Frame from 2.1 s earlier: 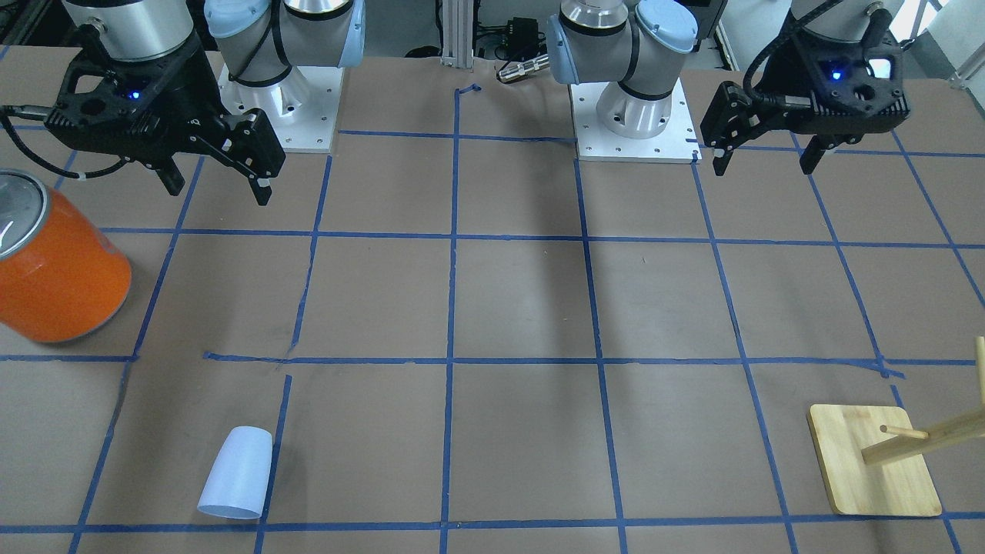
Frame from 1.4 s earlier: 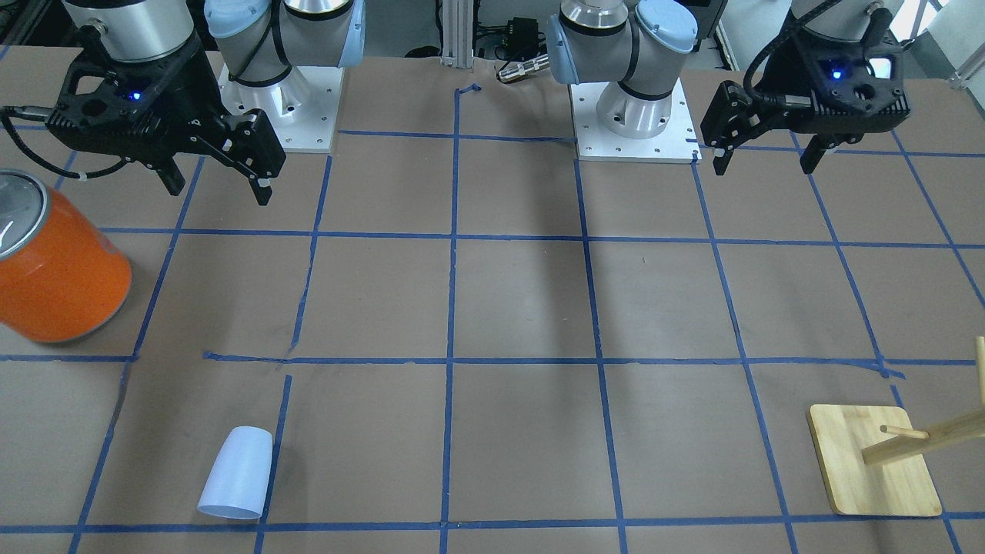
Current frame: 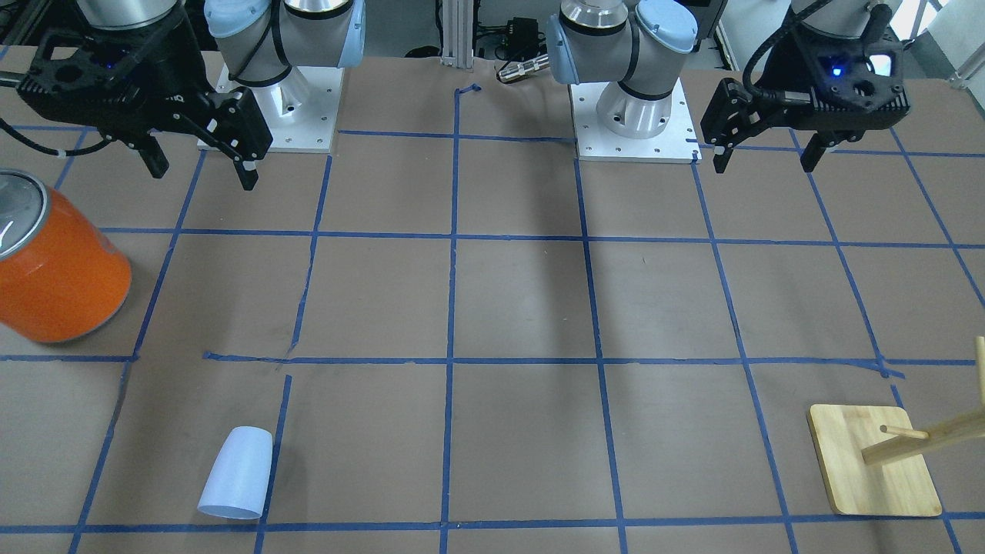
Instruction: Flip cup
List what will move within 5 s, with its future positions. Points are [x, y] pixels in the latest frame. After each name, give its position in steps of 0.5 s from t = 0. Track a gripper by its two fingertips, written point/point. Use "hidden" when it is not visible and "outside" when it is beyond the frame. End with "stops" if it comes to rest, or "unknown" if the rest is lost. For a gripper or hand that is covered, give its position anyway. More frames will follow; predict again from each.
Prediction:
light blue cup: [237, 474] [237, 474] [237, 474] [237, 474] [237, 474] [256, 469] [339, 446] [421, 424] [472, 404] [479, 389] [485, 374]
robot's right gripper: [250, 184]/[166, 171] [264, 295]/[187, 283] [283, 395]/[215, 385] [269, 445]/[207, 436] [269, 467]/[209, 459] [264, 472]/[214, 465] [301, 456]/[246, 459] [426, 419]/[378, 451] [496, 377]/[486, 421] [500, 369]/[503, 411] [488, 351]/[490, 392]

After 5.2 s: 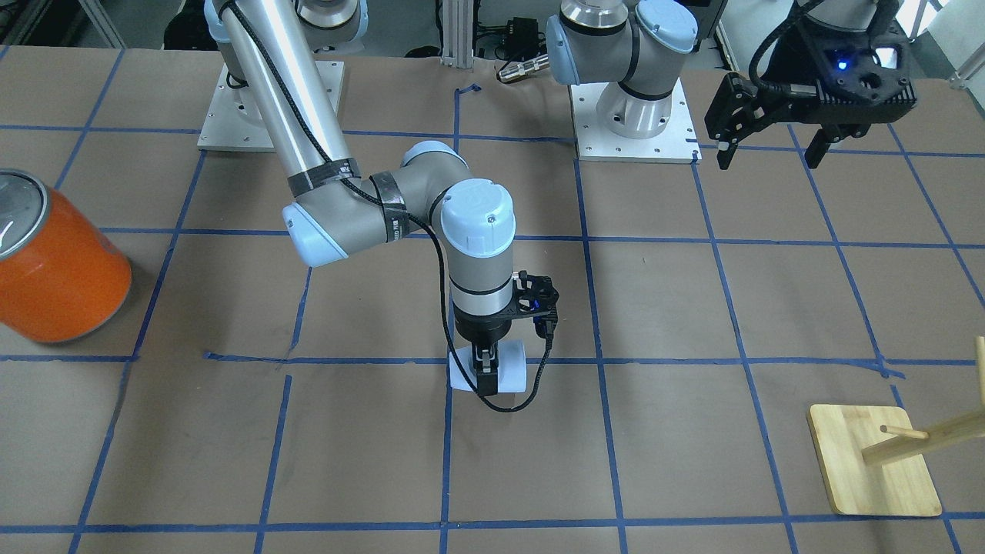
robot's left gripper: [804, 173]/[724, 174] [804, 173]/[724, 173] [788, 179]/[711, 176] [727, 226]/[661, 213] [638, 300]/[590, 283] [590, 349]/[549, 337] [559, 361]/[521, 354] [532, 365]/[496, 364] [518, 366]/[482, 368] [497, 369]/[467, 372] [477, 371]/[475, 371]
robot's right gripper: [485, 349]/[487, 389] [481, 341]/[482, 390] [468, 314]/[464, 366] [394, 286]/[355, 338] [297, 216]/[220, 254] [218, 151]/[125, 168] [214, 145]/[126, 139] [216, 146]/[132, 137] stops

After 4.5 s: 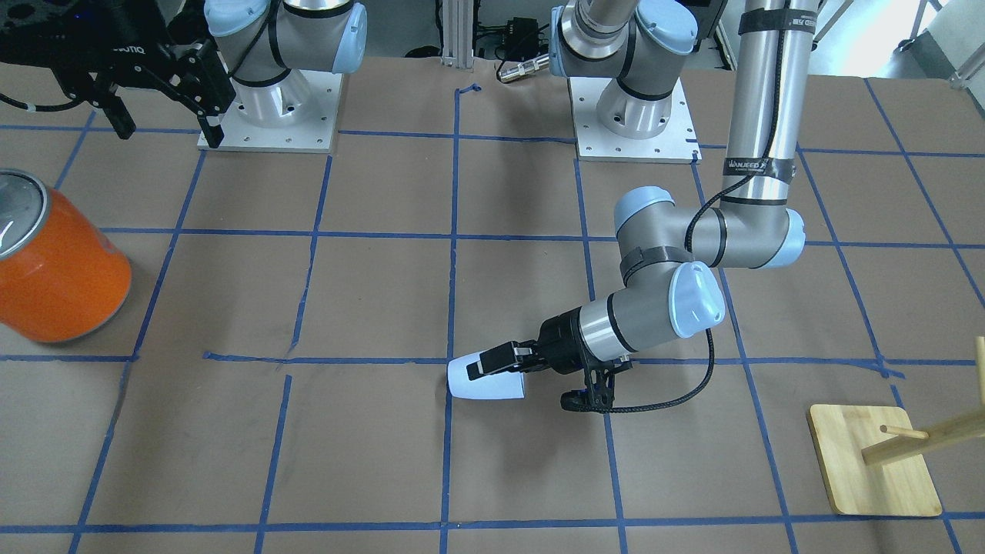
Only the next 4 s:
light blue cup: [486, 376] [479, 376] [483, 380] [571, 385] [638, 392] [668, 405] [694, 417] stops
robot's left gripper: [497, 369]/[466, 372] [477, 371]/[475, 371] [480, 382]/[478, 382] [534, 384]/[532, 384] [650, 381]/[647, 381] [682, 400]/[679, 400] [681, 406]/[678, 405] [689, 417]/[686, 416] [705, 419]/[673, 413]

